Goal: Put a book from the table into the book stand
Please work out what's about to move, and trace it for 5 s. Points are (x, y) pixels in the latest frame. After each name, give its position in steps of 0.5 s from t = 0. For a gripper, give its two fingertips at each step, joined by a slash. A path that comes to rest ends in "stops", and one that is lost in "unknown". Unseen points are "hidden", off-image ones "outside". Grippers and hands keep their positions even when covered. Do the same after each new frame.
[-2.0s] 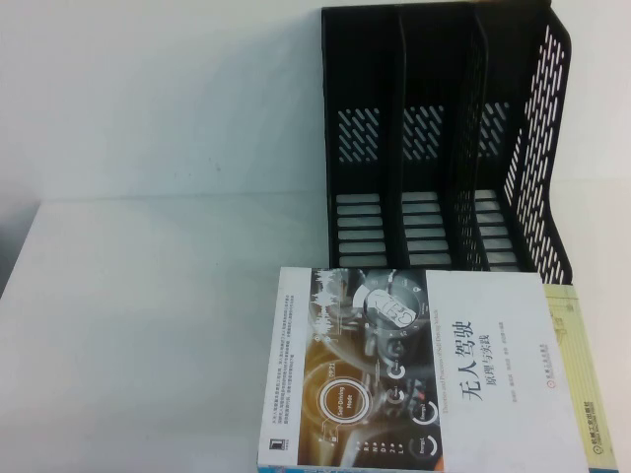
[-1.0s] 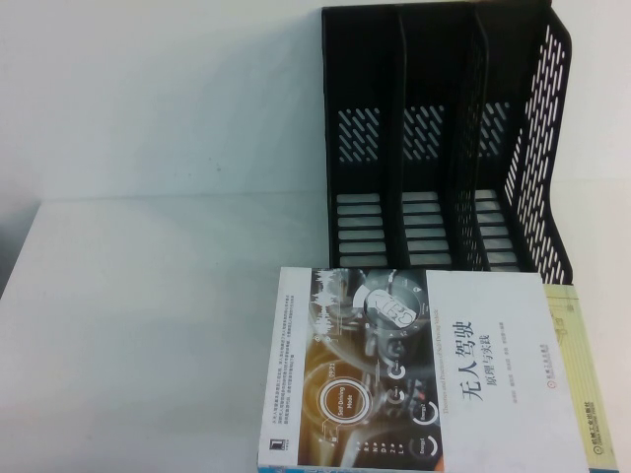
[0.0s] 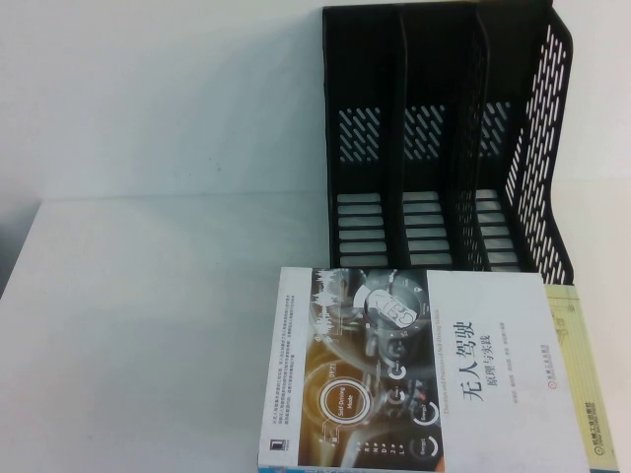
white paperback book with dashboard photo: (418, 372) (418, 372) (418, 372) (415, 372) (406, 371) (392, 371) (356, 371) (338, 371) (334, 371) (316, 375) (302, 377)
yellow and teal hardcover book: (437, 378) (437, 378) (437, 378) (437, 378) (437, 378) (435, 378) (429, 374) (424, 371) (422, 371) stops
robot's left gripper: outside outside (166, 358)/(166, 358) (245, 317)/(260, 298) (253, 329)/(273, 303) (250, 354)/(276, 324) (220, 351)/(243, 315) (207, 356)/(221, 317) (243, 384)/(259, 347) (246, 385)/(262, 348) (244, 398)/(261, 359)
robot's right gripper: outside outside (617, 341)/(617, 341) (563, 357)/(563, 357) (550, 357)/(551, 357) (541, 348)/(541, 348) (486, 356)/(486, 356) (475, 351)/(475, 351) (475, 351)/(475, 351) (453, 359)/(453, 359) (446, 360)/(446, 360)

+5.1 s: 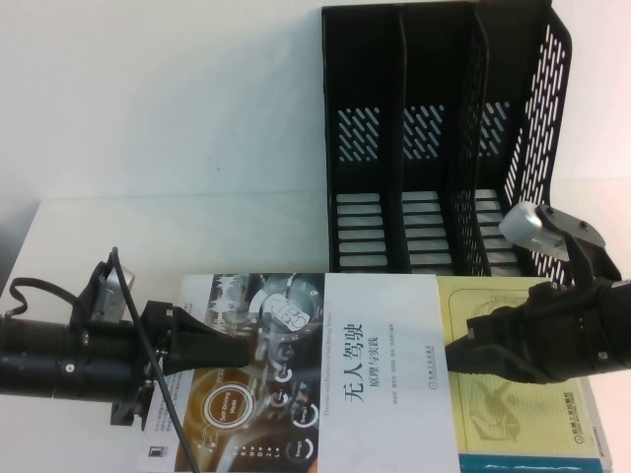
white paperback book with dashboard photo: (302, 376) (300, 373) (279, 358) (217, 261) (250, 162) (282, 105) (315, 113) (308, 131) (309, 132) (328, 131) (328, 144)
robot's left gripper: (241, 397)/(260, 360) (239, 388)/(251, 368) (229, 361)/(233, 354) (189, 247)/(194, 240) (235, 145)/(242, 139) (255, 51)/(262, 44) (303, 81)/(311, 75) (306, 108)/(315, 103) (301, 111)/(310, 107) (345, 100)/(354, 97) (348, 140)/(358, 139)
robot's right gripper: (446, 359)/(446, 359) (440, 351)/(441, 351) (471, 339)/(471, 339) (539, 297)/(540, 297) (543, 294)/(543, 294) (543, 293)/(543, 293) (543, 292)/(543, 292) (543, 291)/(543, 291) (543, 291)/(543, 291) (539, 287)/(539, 287) (537, 291)/(537, 291)

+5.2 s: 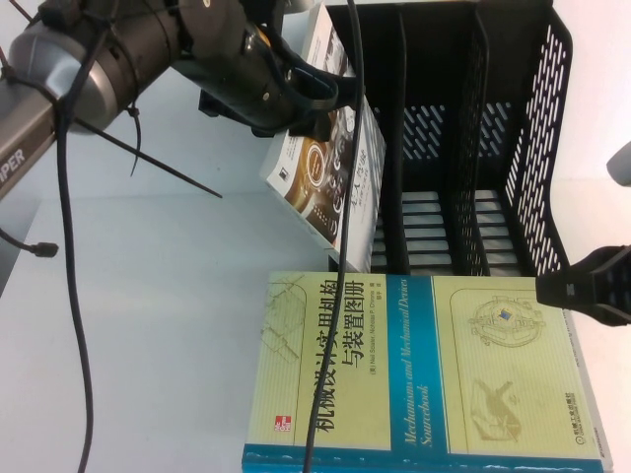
white paperback book with dashboard photo: (328, 150) (336, 161) (340, 168) stops
robot's left gripper: (344, 135)/(354, 134) (352, 156)/(362, 155) (349, 126)/(384, 123) outside outside (288, 140)/(289, 140) (329, 115)/(329, 115) (327, 108)/(327, 109) (11, 17)/(12, 17) outside outside
robot's right gripper: (536, 290)/(536, 290) (534, 293)/(534, 293) (524, 315)/(524, 315) (545, 301)/(545, 301) outside outside outside outside stops

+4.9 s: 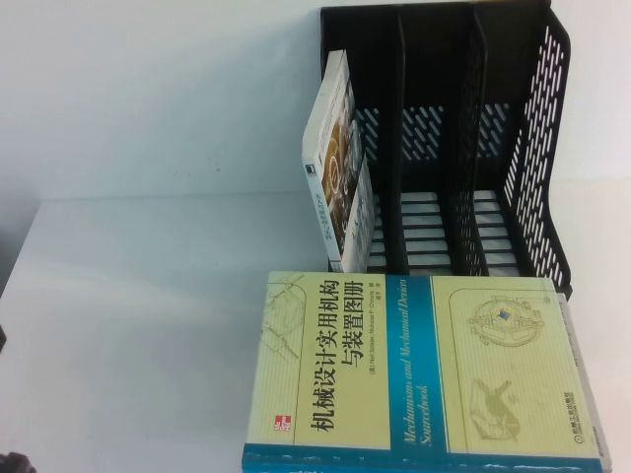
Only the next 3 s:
robot's left gripper: (5, 318)/(5, 318) outside outside outside stops

